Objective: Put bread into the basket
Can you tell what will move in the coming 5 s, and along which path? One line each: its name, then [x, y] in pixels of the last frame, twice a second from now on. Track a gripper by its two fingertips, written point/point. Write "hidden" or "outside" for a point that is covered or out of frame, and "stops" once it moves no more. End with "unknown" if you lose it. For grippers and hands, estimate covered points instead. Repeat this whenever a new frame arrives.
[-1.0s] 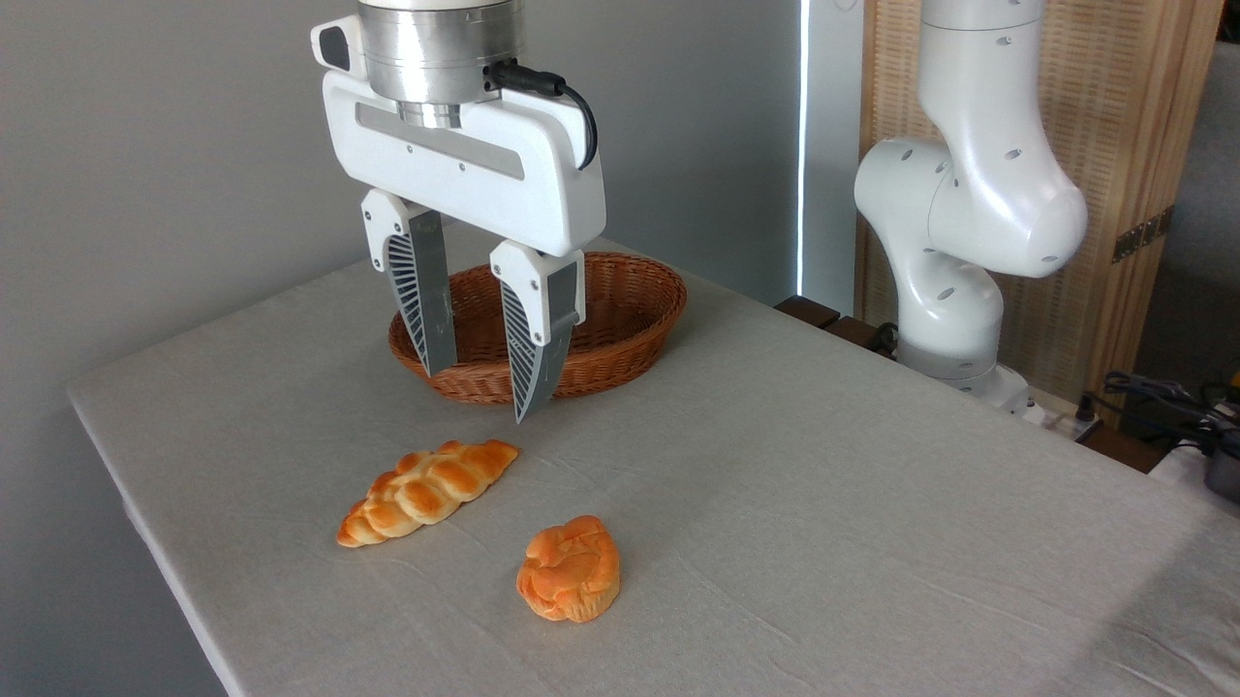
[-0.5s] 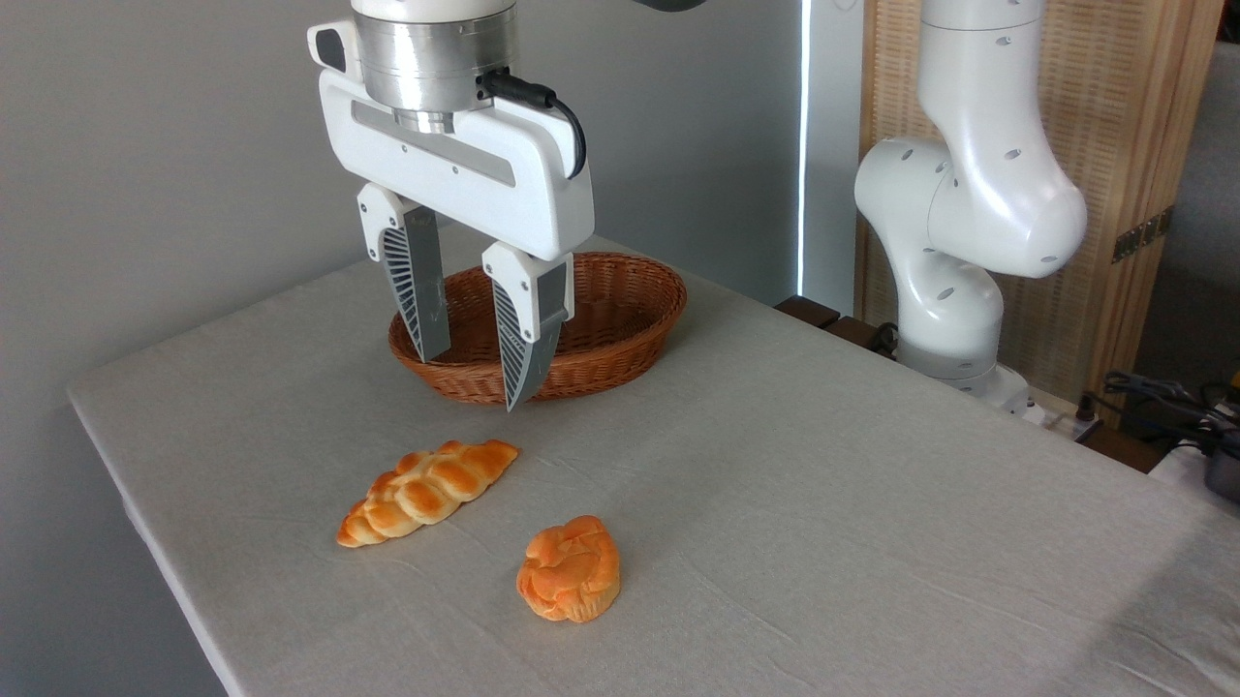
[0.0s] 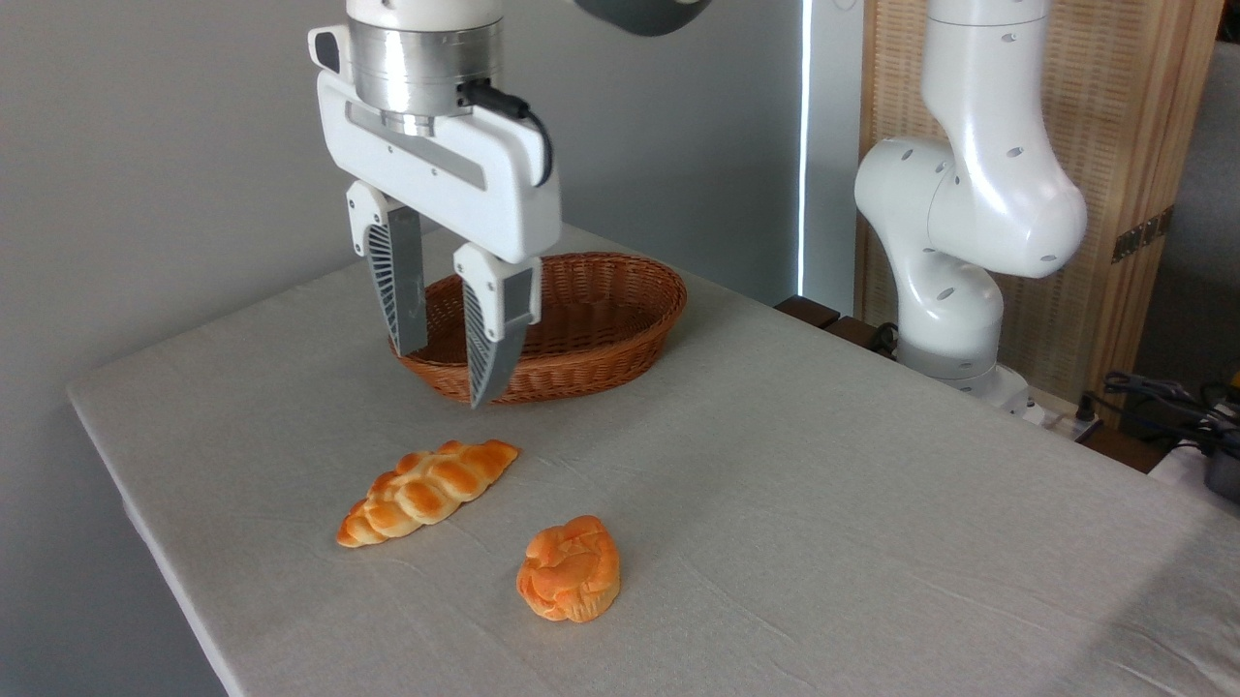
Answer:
round orange bread bun: [570, 569] [570, 569] [570, 569] [570, 569] [570, 569] [569, 571] [550, 509] [506, 349] [457, 298] [457, 321] [473, 339]
white robot gripper with gray fingers: [401, 356]/[475, 409] [438, 405]/[502, 455] [516, 479]/[592, 527] [539, 524]/[613, 575] [539, 542]/[605, 588] [549, 550]/[595, 581] [544, 496]/[568, 509] [504, 338]/[519, 350] [461, 290]/[469, 302] [463, 316]/[469, 327] [459, 306]/[473, 337]

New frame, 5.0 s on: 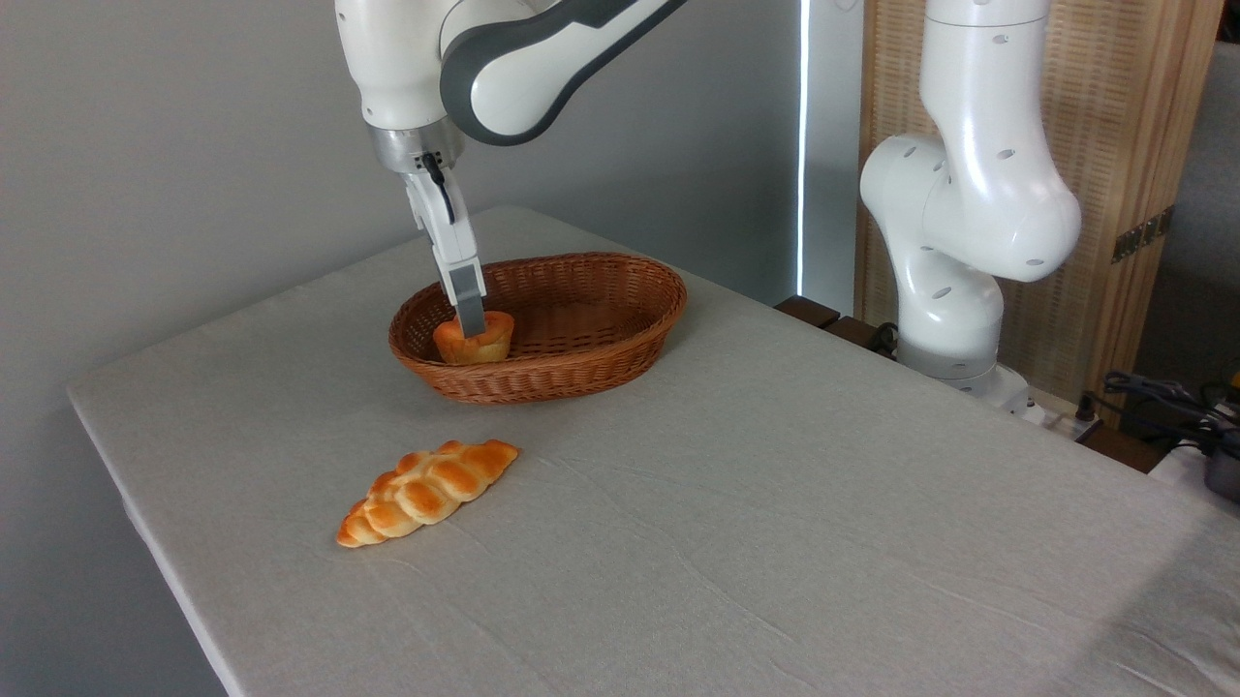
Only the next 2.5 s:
white robot gripper with gray fingers: [459, 306]/[473, 337] [403, 269]/[446, 319] [420, 323]/[479, 364] [442, 312]/[508, 352] stops

